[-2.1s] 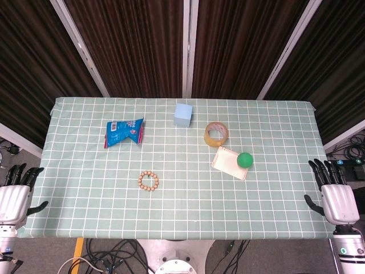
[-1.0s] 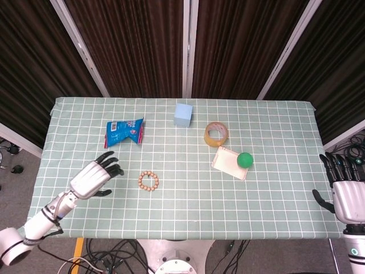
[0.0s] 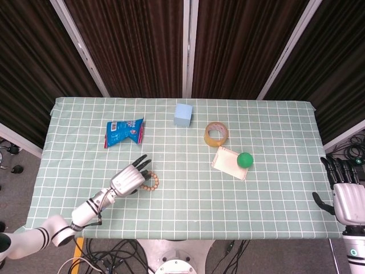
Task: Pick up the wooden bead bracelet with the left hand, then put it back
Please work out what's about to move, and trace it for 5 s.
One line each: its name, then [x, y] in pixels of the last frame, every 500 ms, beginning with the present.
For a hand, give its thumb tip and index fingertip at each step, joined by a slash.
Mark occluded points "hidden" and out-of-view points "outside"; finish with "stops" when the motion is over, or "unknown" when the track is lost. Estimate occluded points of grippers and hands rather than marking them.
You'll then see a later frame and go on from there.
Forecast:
wooden bead bracelet: [148, 181] [149, 180] [149, 180] [148, 183] [146, 180] [144, 174] [144, 173] [146, 171] [146, 171] [142, 170] [138, 170]
left robot hand: [137, 190]/[149, 178] [142, 189]/[151, 180] [143, 188]/[151, 182] [144, 186]/[149, 182] [144, 180]/[146, 176] [143, 170]/[145, 174] [143, 165]/[145, 180] [142, 164]/[145, 179] [136, 159]/[148, 175] [128, 155]/[145, 172] [128, 156]/[141, 173]
right robot hand: [313, 193]/[321, 158] [315, 193]/[324, 158] [316, 194]/[325, 159] [317, 194]/[327, 159] [318, 195]/[329, 160] [320, 195]/[332, 159] [323, 192]/[336, 155] [322, 188]/[334, 151] [319, 188]/[330, 150] stops

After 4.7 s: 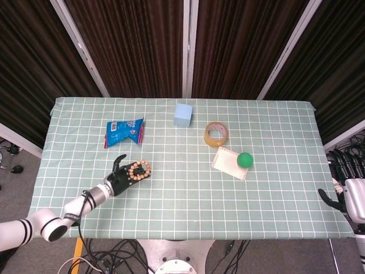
wooden bead bracelet: [140, 170] [137, 169] [135, 168] [138, 167] [141, 167] [142, 168] [142, 168] [142, 168] [143, 169] [145, 170] [148, 167]
left robot hand: [126, 155]/[143, 171] [130, 156]/[139, 174] [133, 158]/[137, 177] [137, 160]/[138, 179] [139, 161]/[139, 180] [140, 161]/[139, 180] [139, 162]/[139, 180] [140, 162]/[139, 181] [140, 162]/[140, 181] [142, 162]/[142, 181] [142, 159]/[147, 176]

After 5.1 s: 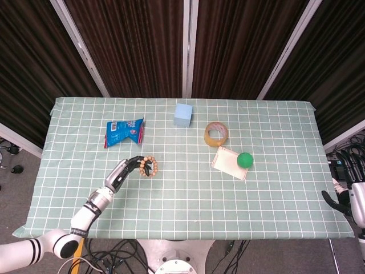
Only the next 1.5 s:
wooden bead bracelet: [148, 167] [146, 164] [147, 174] [147, 178]
left robot hand: [143, 158]/[148, 175] [142, 156]/[145, 174] [141, 169]/[139, 156] [90, 175]/[85, 150]
right robot hand: [322, 191]/[336, 152] [321, 192]/[334, 153] [319, 195]/[330, 157] [315, 197]/[324, 160]

